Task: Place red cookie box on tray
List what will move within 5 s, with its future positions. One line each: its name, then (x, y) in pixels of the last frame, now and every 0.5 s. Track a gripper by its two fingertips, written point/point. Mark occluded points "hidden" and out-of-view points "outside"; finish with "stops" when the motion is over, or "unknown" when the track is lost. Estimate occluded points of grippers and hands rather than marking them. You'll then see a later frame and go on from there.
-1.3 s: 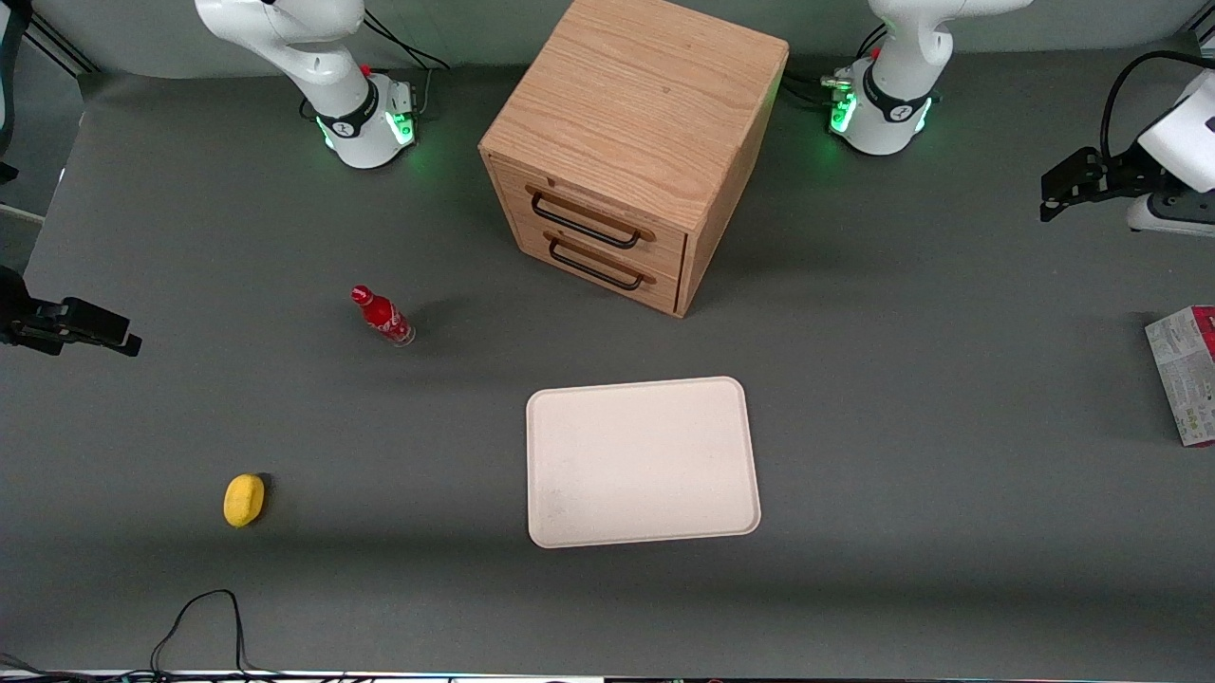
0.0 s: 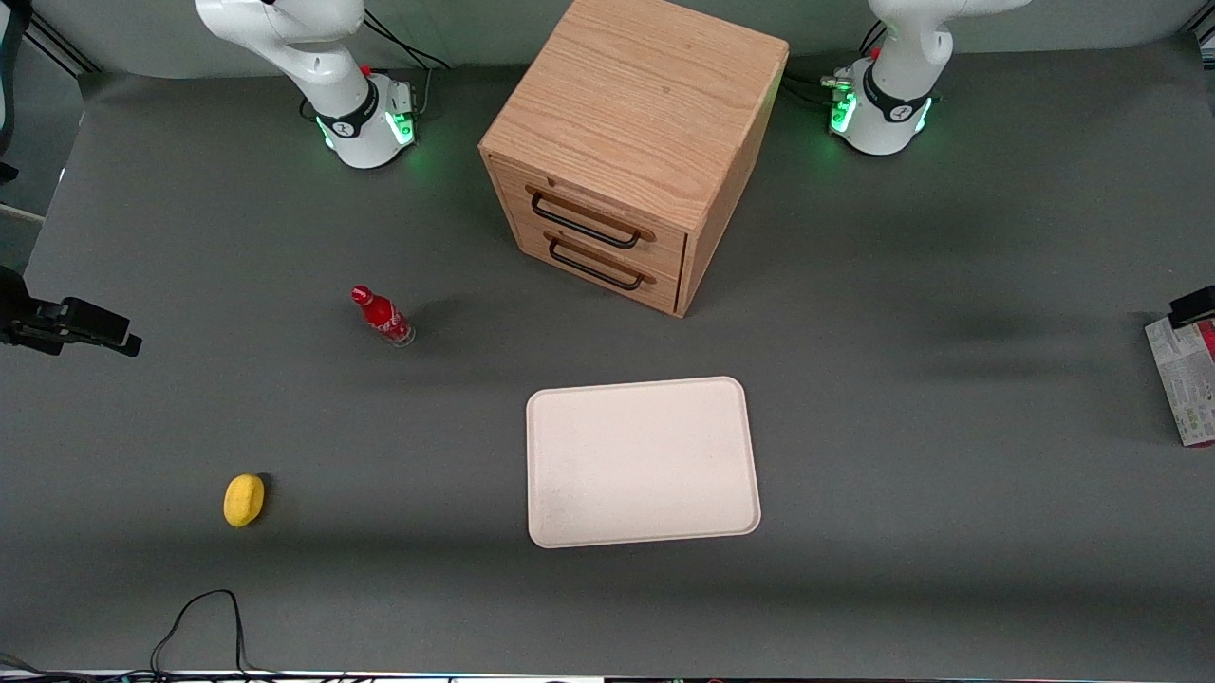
red cookie box: (1192, 376) (1192, 376) (1192, 376) (1192, 376) (1190, 365) (1160, 354) (963, 342) (798, 375) (740, 411) (744, 436) (734, 440)
gripper: (1173, 320)/outside outside (1208, 375)/outside (1189, 383)/outside (1212, 384)/outside (1168, 361)/(1171, 362) (950, 349)/(953, 349) (778, 382)/(781, 382) (746, 429)/(749, 429) (744, 444)/(747, 444) (733, 448)/(735, 448)

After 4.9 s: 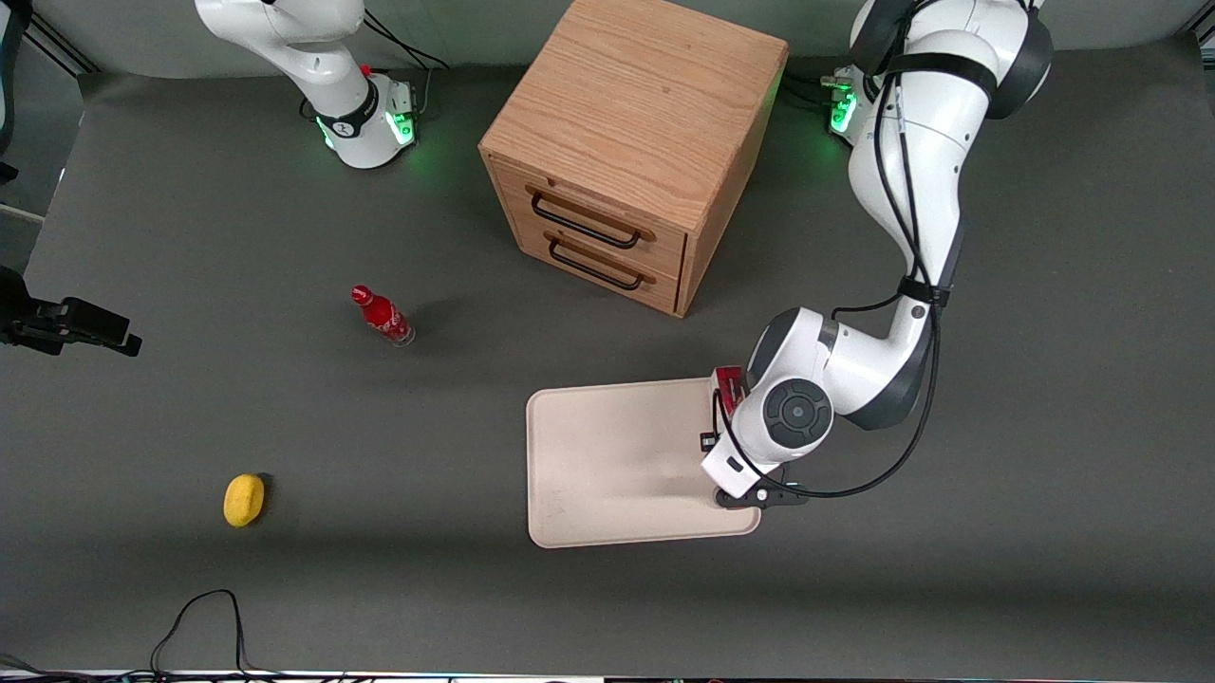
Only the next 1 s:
gripper: (733, 446)/(736, 446) (722, 450)/(743, 449) (734, 456)/(795, 452)

